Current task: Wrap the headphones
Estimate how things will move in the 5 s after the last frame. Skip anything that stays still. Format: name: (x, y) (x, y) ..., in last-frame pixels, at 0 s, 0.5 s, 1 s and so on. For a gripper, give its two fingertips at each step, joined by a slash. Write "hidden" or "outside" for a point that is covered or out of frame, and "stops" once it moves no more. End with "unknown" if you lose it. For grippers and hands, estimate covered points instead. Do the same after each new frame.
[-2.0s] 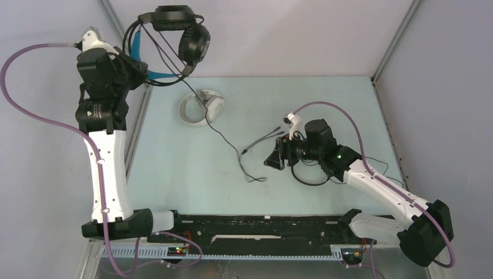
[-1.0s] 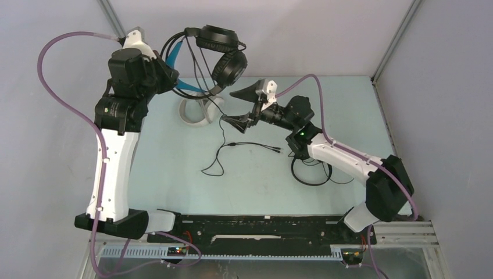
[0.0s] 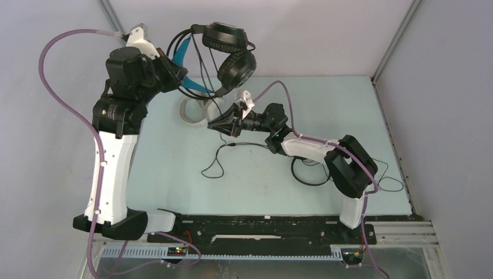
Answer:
black and blue headphones with cable: (216, 59) (216, 60) (226, 69) (229, 93) (232, 119) (235, 140) (234, 151) (233, 150) (234, 145) (236, 141) (237, 131)
robot's left gripper: (186, 70)/(186, 70) (184, 69)/(184, 69) (199, 76)/(199, 76) (208, 98)/(208, 98) (212, 111)/(212, 111) (219, 113)/(219, 113) (224, 114)/(224, 114) (225, 107)/(225, 107) (221, 101)/(221, 101) (216, 97)/(216, 97) (206, 96)/(206, 96)
robot's right gripper: (208, 124)/(208, 123) (230, 118)/(230, 118) (237, 109)/(238, 108) (249, 95)/(250, 94) (251, 101)/(251, 101) (261, 120)/(261, 120) (266, 134)/(266, 134) (266, 144)/(266, 144) (259, 135)/(259, 135) (253, 130)/(253, 129) (244, 125)/(244, 124)

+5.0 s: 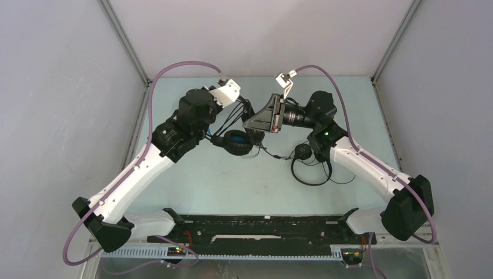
black and blue headphones with cable: (237, 129) (234, 116) (235, 102) (235, 90) (233, 78) (235, 66) (234, 62) (234, 60) (235, 58) (235, 55) (235, 54)
robot's left gripper: (205, 96)/(205, 96) (198, 94)/(198, 94) (198, 91)/(198, 91) (199, 86)/(199, 86) (197, 77)/(197, 77) (195, 67)/(195, 67) (193, 61)/(193, 61) (189, 60)/(189, 60) (193, 59)/(193, 59) stops
robot's right gripper: (242, 124)/(243, 124) (233, 123)/(234, 122) (227, 117)/(228, 116) (224, 119)/(225, 118) (221, 121)/(223, 118) (219, 125)/(220, 123) (225, 127)/(226, 125) (234, 122)/(235, 121) (235, 128)/(238, 126) (241, 125)/(246, 122) (242, 136)/(248, 128)

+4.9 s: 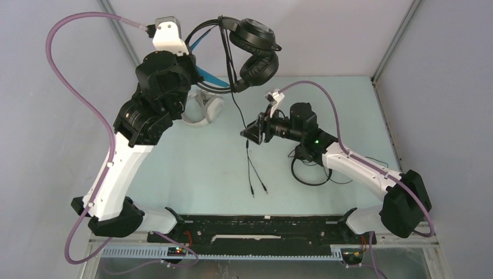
black and blue headphones with cable: (235, 54) (236, 53) (236, 52) (230, 51) (219, 49) (208, 47) (214, 66) (230, 102) (234, 130) (235, 148) (231, 150)
robot's left gripper: (193, 56)/(193, 56) (191, 53)/(191, 53) (194, 53)/(194, 53) (195, 53)/(195, 53) (176, 51)/(176, 51) (160, 52)/(160, 52) (189, 66)/(189, 66) (203, 96)/(203, 96) (213, 114)/(213, 114) (216, 120)/(216, 120) (212, 120)/(212, 120)
robot's right gripper: (241, 132)/(247, 126) (252, 144)/(256, 129) (240, 145)/(244, 128) (233, 135)/(233, 134) (245, 131)/(245, 131) (253, 134)/(253, 134) (261, 123)/(261, 123) (274, 106)/(274, 106) (277, 106)/(277, 106) (281, 103)/(281, 103) (280, 99)/(280, 99)

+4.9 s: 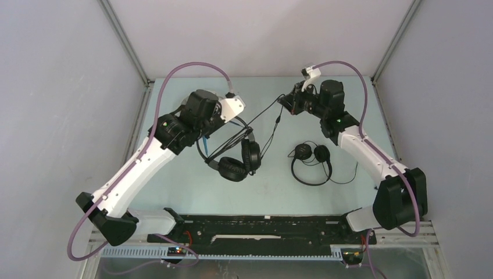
black and blue headphones with cable: (231, 150) (230, 146) (230, 139) (230, 124) (232, 111) (235, 98) (235, 90) (233, 87) (233, 84) (234, 80) (235, 76)
robot's left gripper: (212, 120)/(212, 120) (211, 120)/(211, 120) (205, 113)/(205, 113) (198, 105)/(198, 105) (200, 105)/(200, 105) (203, 100)/(203, 100) (203, 94)/(203, 94) (201, 94)/(201, 94) (200, 92)/(200, 92) (201, 84)/(201, 84) (203, 82)/(203, 82)
robot's right gripper: (280, 99)/(280, 99) (280, 103)/(280, 103) (271, 113)/(271, 113) (257, 122)/(257, 122) (245, 124)/(245, 124) (241, 117)/(242, 117) (237, 118)/(238, 117) (235, 123)/(236, 122) (238, 144)/(245, 133) (229, 142)/(237, 125) (220, 144)/(224, 130)

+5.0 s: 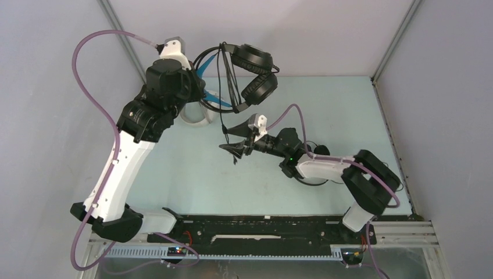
black and blue headphones with cable: (235, 76) (236, 75) (236, 74) (235, 75) (229, 73) (227, 73) (229, 75) (250, 100) (248, 142) (247, 156) (240, 162)
robot's left gripper: (203, 82)/(203, 82) (204, 80)/(204, 80) (204, 80)/(204, 80) (203, 80)/(203, 80) (192, 78)/(192, 78) (186, 80)/(186, 80) (192, 80)/(192, 80) (224, 92)/(224, 92) (233, 118)/(233, 118) (241, 128)/(241, 128) (234, 135)/(234, 135)
robot's right gripper: (220, 144)/(224, 130) (218, 143)/(218, 141) (220, 150)/(221, 145) (227, 145)/(227, 145) (233, 146)/(233, 146) (236, 145)/(236, 145) (241, 139)/(241, 139) (260, 126)/(260, 126) (269, 140)/(269, 140) (272, 148)/(272, 148) (267, 150)/(267, 150)

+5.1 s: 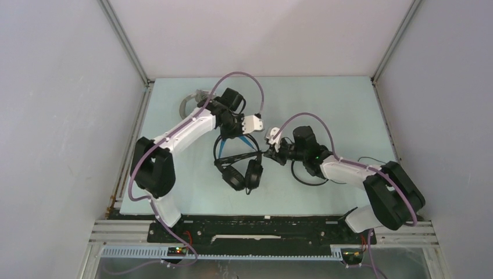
black and blue headphones with cable: (239, 163) (236, 170) (233, 171) (233, 168) (242, 159) (247, 158) stops
small black headphones: (311, 163) (311, 163) (311, 163) (311, 163) (311, 163) (311, 163) (311, 163) (311, 163) (311, 163) (311, 154) (308, 134)
robot's left gripper: (232, 138)/(232, 138) (222, 148)/(222, 150) (219, 140)/(218, 160) (219, 125)/(222, 146) (204, 95)/(222, 116) (195, 103)/(218, 115) (184, 119)/(209, 126) (187, 122)/(212, 131) stops
robot's right gripper: (265, 153)/(265, 152) (261, 157)/(261, 156) (261, 152)/(262, 150) (260, 147)/(263, 140) (268, 133)/(275, 127) (275, 136)/(283, 131) (289, 138)/(300, 139) (285, 168)/(295, 164) (286, 172)/(296, 169) (295, 157)/(295, 157) (300, 127)/(300, 127)

